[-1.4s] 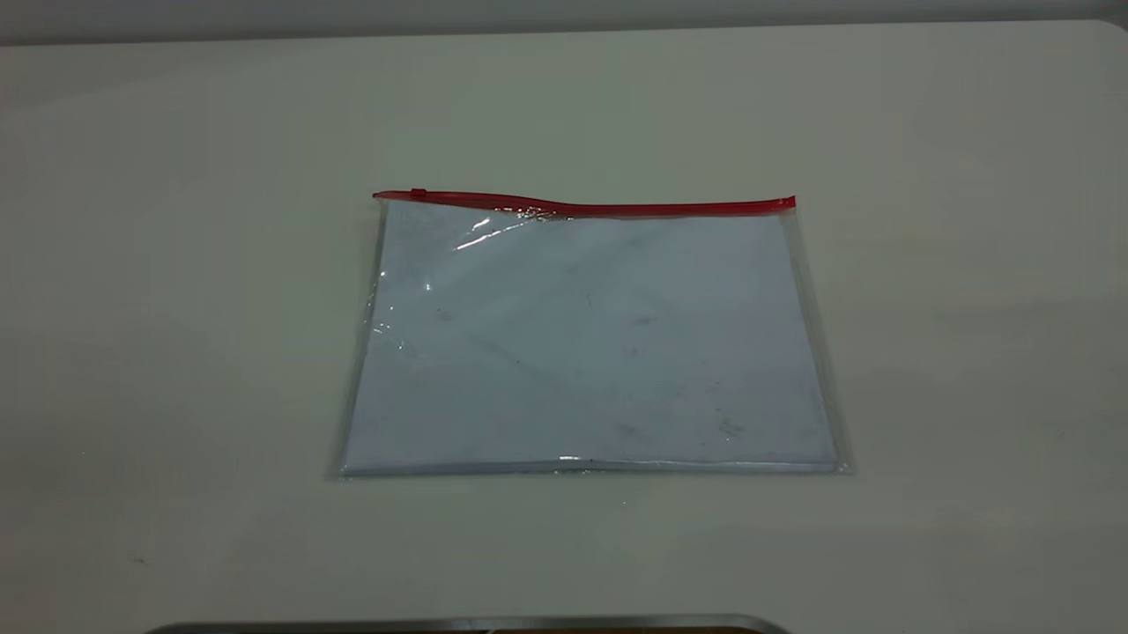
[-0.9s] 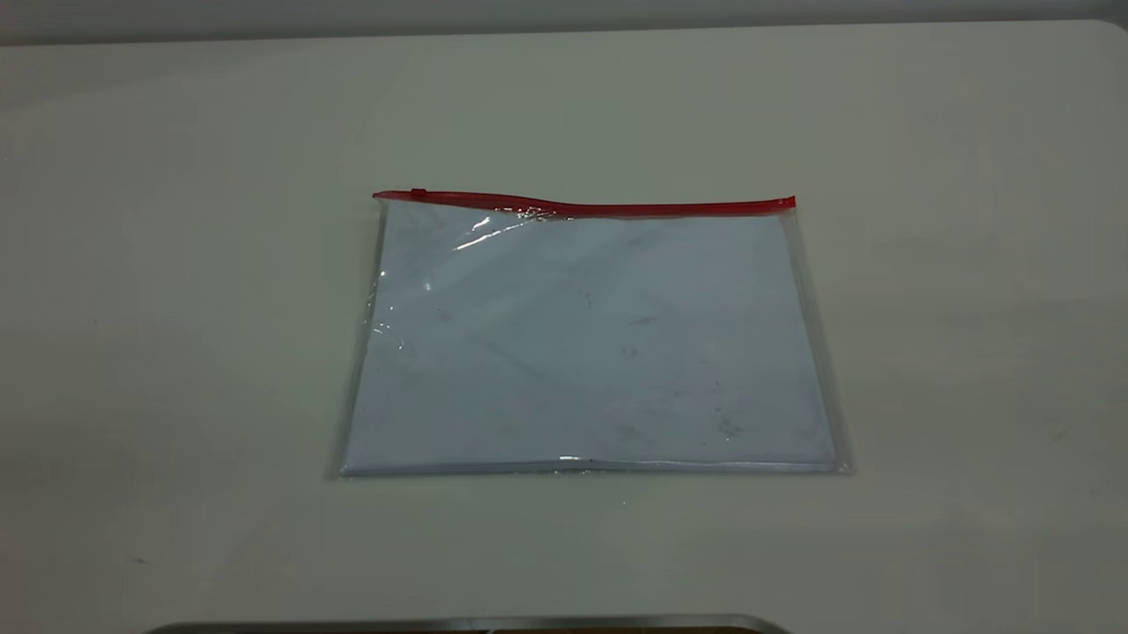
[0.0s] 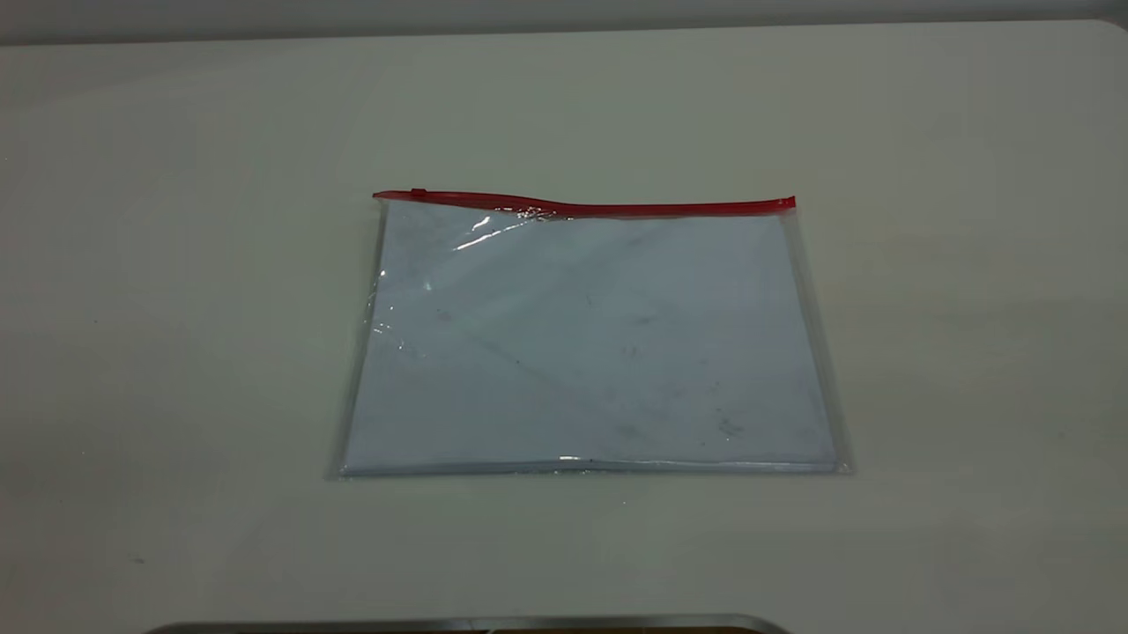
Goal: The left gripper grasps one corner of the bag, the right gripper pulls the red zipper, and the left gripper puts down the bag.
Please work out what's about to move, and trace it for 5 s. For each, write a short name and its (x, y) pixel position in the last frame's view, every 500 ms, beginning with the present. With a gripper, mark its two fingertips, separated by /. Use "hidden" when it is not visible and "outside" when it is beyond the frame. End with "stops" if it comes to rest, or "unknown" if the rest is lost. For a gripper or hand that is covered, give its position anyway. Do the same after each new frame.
clear plastic bag with red zipper: (590, 338) (590, 338) (590, 338) (590, 338) (590, 338) (590, 338) (585, 332) (561, 304) (565, 283) (619, 305) (644, 313)
robot's left gripper: outside outside outside (154, 88)/(222, 76) (294, 190)/(343, 181) (356, 237)/(398, 224) (391, 252)/(430, 234) (444, 164)/(446, 163) (477, 95)/(475, 99) (560, 104)/(557, 109) (583, 101)/(581, 106)
robot's right gripper: outside outside outside outside outside outside outside outside (998, 61)/(1056, 53) (730, 73)/(770, 53) (652, 81)/(688, 60)

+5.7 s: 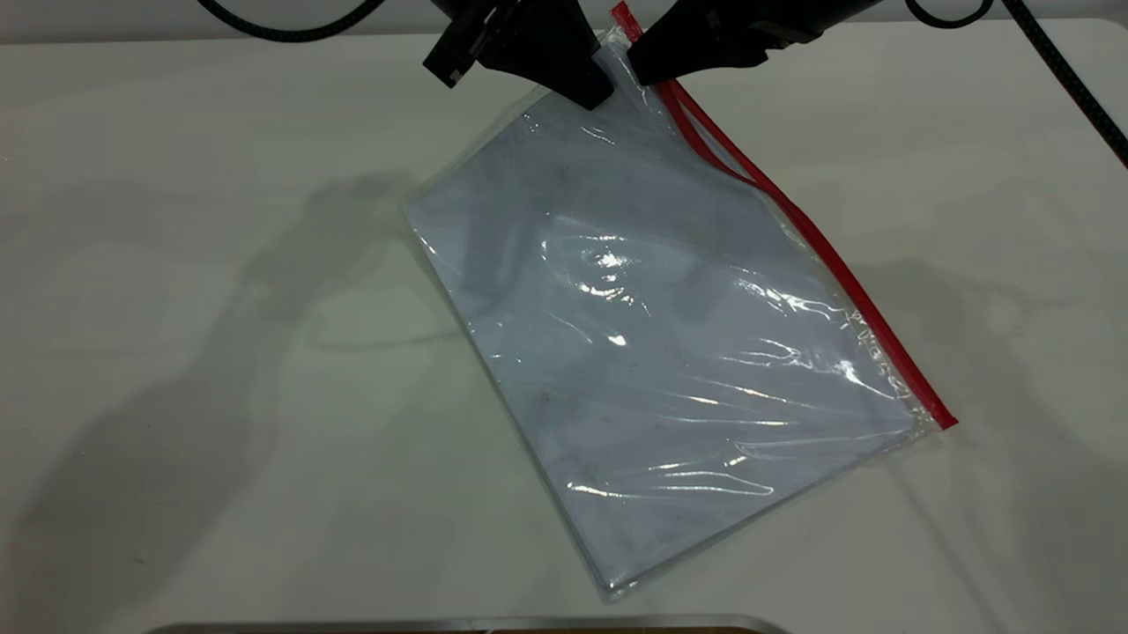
clear plastic bag with red zipper: (661, 321) (661, 322) (640, 326) (619, 319) (609, 270) (623, 263) (615, 273) (604, 315) stops
robot's left gripper: (609, 94)/(607, 99) (611, 95)/(609, 99) (607, 101)/(605, 106) (581, 92)/(580, 96) (542, 64)/(541, 68) (531, 55)/(530, 59) (525, 70)/(523, 75) (464, 51)/(477, 84) outside outside outside
robot's right gripper: (637, 65)/(658, 54) (650, 68)/(652, 67) (667, 130)/(669, 129) (681, 160)/(684, 158) (747, 187)/(750, 185) (857, 260)/(861, 258) (898, 282)/(912, 279) (876, 219)/(930, 202) outside outside outside

